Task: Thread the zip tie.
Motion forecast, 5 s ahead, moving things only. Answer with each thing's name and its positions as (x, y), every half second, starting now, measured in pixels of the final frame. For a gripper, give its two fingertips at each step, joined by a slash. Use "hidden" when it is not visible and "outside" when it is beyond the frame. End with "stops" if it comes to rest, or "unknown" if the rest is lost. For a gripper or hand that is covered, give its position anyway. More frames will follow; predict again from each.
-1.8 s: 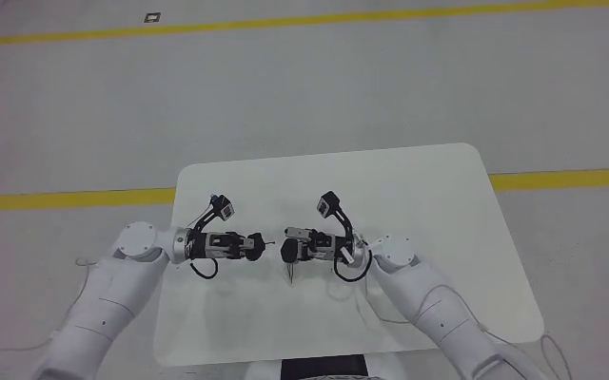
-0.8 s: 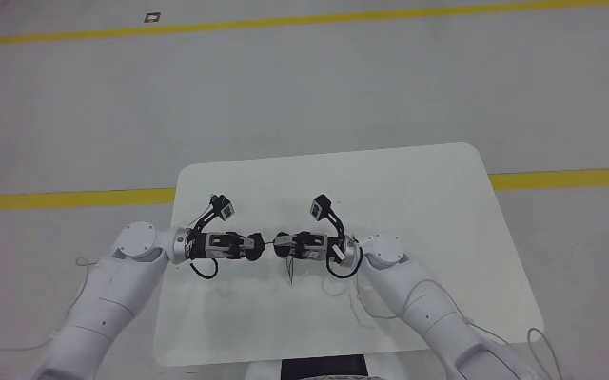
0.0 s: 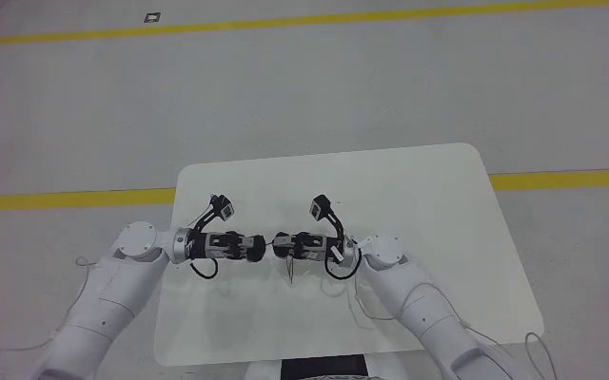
black zip tie: (258, 244) (258, 242) (259, 239) (255, 241) (254, 243) (253, 244) (253, 244) (251, 245) (245, 248) (236, 241) (229, 233)
robot's left gripper: (265, 248)/(265, 243) (265, 248)/(264, 243) (265, 248)/(265, 243) (265, 247)/(265, 244) (265, 247)/(265, 244) (265, 246)/(265, 245) (265, 246)/(265, 245) (265, 246)/(265, 245) (258, 250)/(258, 249) (253, 247)/(253, 247) (241, 233)/(240, 233)
robot's right gripper: (272, 242)/(272, 242) (271, 238)/(271, 239) (273, 233)/(273, 233) (268, 238)/(268, 238) (268, 241)/(268, 241) (266, 242)/(266, 242) (268, 239)/(268, 241) (288, 225)/(284, 246) (289, 225)/(284, 247) (289, 225)/(284, 247) (263, 244)/(291, 247)

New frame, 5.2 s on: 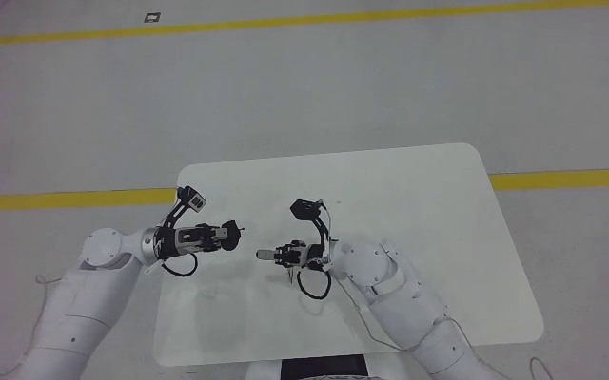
robot's right gripper: (256, 255)/(293, 252) (258, 254)/(304, 247) (256, 264)/(303, 253) (260, 271)/(309, 256) (259, 273)/(309, 257) (257, 271)/(305, 256) (279, 268)/(298, 263) (283, 266)/(294, 263) (288, 265)/(295, 263) stops

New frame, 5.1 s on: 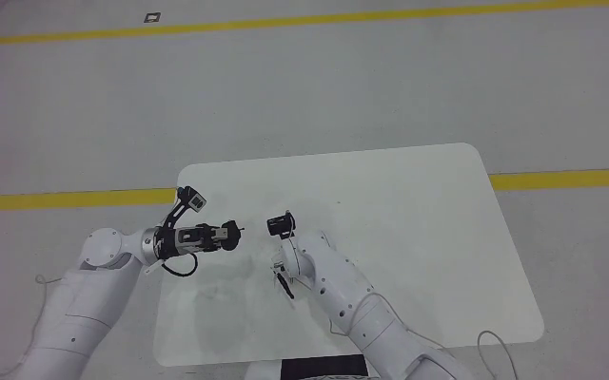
black zip tie: hidden hidden hidden hidden hidden hidden hidden hidden (278, 253) (276, 240) (273, 219)
robot's right gripper: (290, 266)/(297, 264) (289, 266)/(296, 264) (287, 266)/(296, 263) (287, 267)/(296, 264) (290, 265)/(293, 263) (287, 268)/(296, 264) (292, 264)/(292, 264) (284, 258)/(284, 258) (278, 255)/(278, 255) (280, 233)/(281, 233) (268, 208)/(269, 208)

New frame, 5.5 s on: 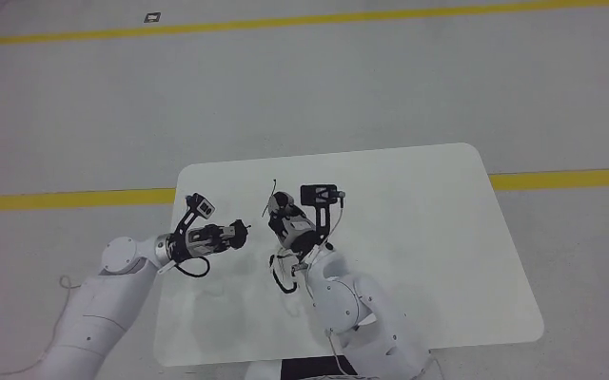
black zip tie: (270, 198) (264, 201) (262, 203) (261, 207) (260, 210) stops
robot's right gripper: (269, 198)/(270, 198) (263, 202)/(263, 202) (262, 203)/(262, 203) (260, 206)/(260, 206) (258, 210)/(259, 210) stops

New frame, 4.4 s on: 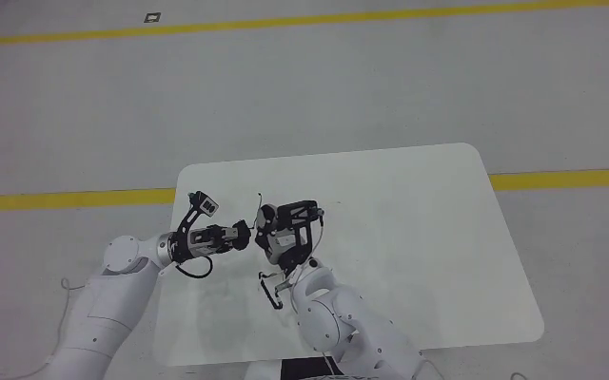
black zip tie: (239, 232) (239, 232) (239, 232) (239, 232) (239, 232) (239, 232) (234, 227) (232, 223) stops
black zip tie: (258, 211) (257, 213) (257, 216) (256, 218) (255, 220) (254, 224) (246, 218) (240, 210) stops
robot's left gripper: (251, 232)/(250, 231) (251, 232)/(250, 231) (251, 232)/(250, 231) (251, 232)/(250, 231) (251, 232)/(250, 231) (251, 232)/(250, 231) (250, 228)/(250, 228) (243, 224)/(243, 224) stops
robot's right gripper: (258, 210)/(258, 210) (258, 213)/(259, 213) (257, 216)/(257, 216) (254, 219)/(255, 219) (254, 220)/(255, 220) (247, 223)/(270, 217) (244, 231)/(292, 219) (256, 239)/(260, 245) (268, 228)/(253, 251) (297, 204)/(256, 242) (284, 203)/(249, 237)

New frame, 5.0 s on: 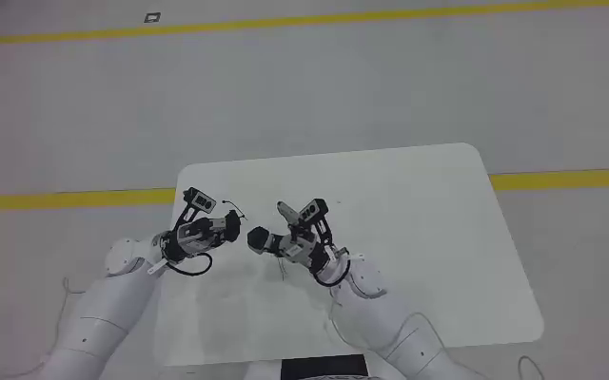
black zip tie: (237, 209) (237, 209) (237, 209) (236, 209) (241, 214) (246, 216) (250, 217) (253, 218) (254, 220) (252, 222) (245, 222)
robot's right gripper: (284, 203)/(249, 237) (259, 208)/(243, 226) (250, 211)/(245, 218) (248, 212)/(246, 214) (251, 211)/(251, 212) (256, 211)/(256, 211) (261, 212)/(260, 212) (263, 213)/(263, 213) (264, 215)/(264, 215) (265, 216)/(264, 216) (267, 211)/(257, 226)

